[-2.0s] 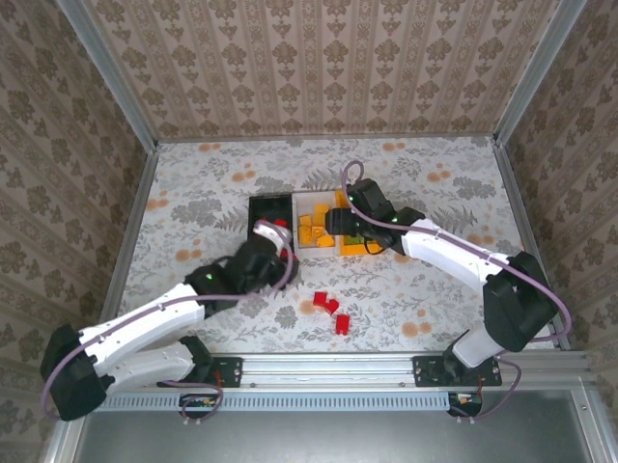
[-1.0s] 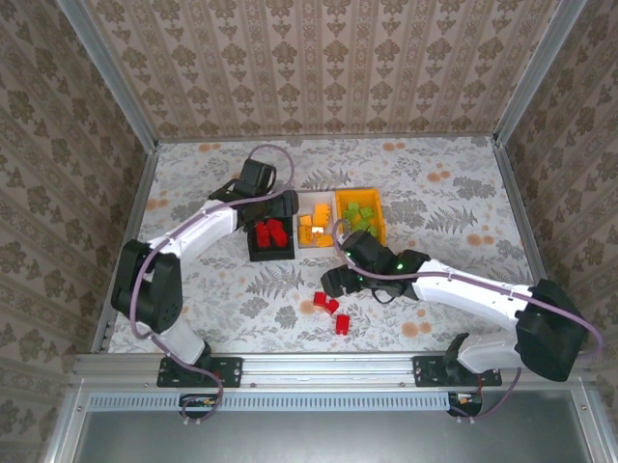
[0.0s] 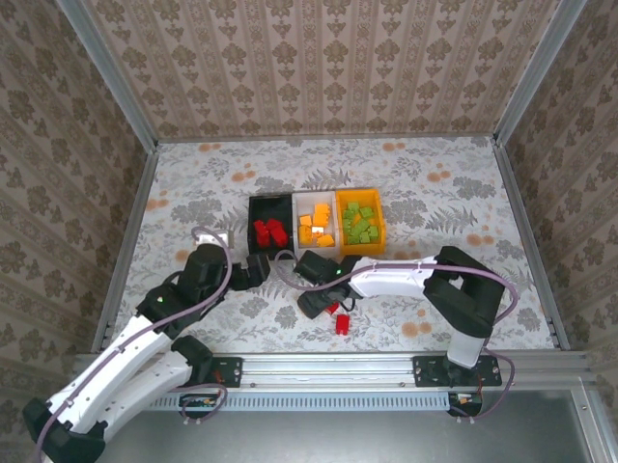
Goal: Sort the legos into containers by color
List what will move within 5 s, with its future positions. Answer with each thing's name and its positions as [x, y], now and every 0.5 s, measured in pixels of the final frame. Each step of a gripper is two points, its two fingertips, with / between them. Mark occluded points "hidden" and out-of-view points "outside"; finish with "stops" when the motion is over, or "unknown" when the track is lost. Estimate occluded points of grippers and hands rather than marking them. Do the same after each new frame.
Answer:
small red lego brick: [331, 306] [331, 306] [331, 306] [331, 306] [331, 306] [331, 306] hidden [330, 304] [326, 295] hidden [325, 294]
robot's left gripper: [230, 264]/[262, 260] [221, 266]/[253, 259] [222, 269]/[254, 262] [225, 277]/[256, 271] [230, 281]/[261, 276] [233, 277]/[265, 273] stops
robot's right gripper: [308, 306]/[329, 288] [312, 303]/[322, 294] [298, 280]/[308, 272] [258, 216]/[270, 210] [261, 217]/[286, 209] [328, 303]/[353, 290] [333, 329]/[356, 314] [341, 318]/[352, 312] [324, 302]/[349, 287] [323, 282]/[350, 273] [324, 270]/[341, 266]

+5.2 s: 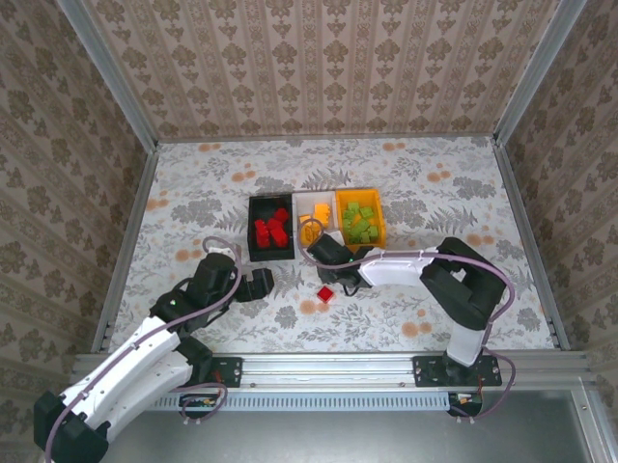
small red lego brick: [325, 294] [325, 294] [325, 294] [325, 294] hidden hidden hidden hidden [267, 215] stops
robot's left gripper: [237, 280]/[268, 276] [236, 281]/[267, 277] [237, 281]/[268, 278] [252, 286]/[285, 288] [314, 282]/[339, 299] [318, 289]/[330, 298] [310, 277]/[319, 282] [266, 217]/[276, 218] [247, 196]/[282, 197] [164, 211]/[201, 204] [178, 226]/[212, 223]
robot's right gripper: [326, 267]/[336, 265] [297, 245]/[307, 241] [261, 221]/[273, 217] [278, 219]/[304, 214] [338, 224]/[366, 223] [351, 220]/[380, 221] [362, 218]/[392, 220] [366, 223]/[395, 227] [368, 223]/[403, 228] [388, 214]/[425, 222] [407, 205]/[444, 213]

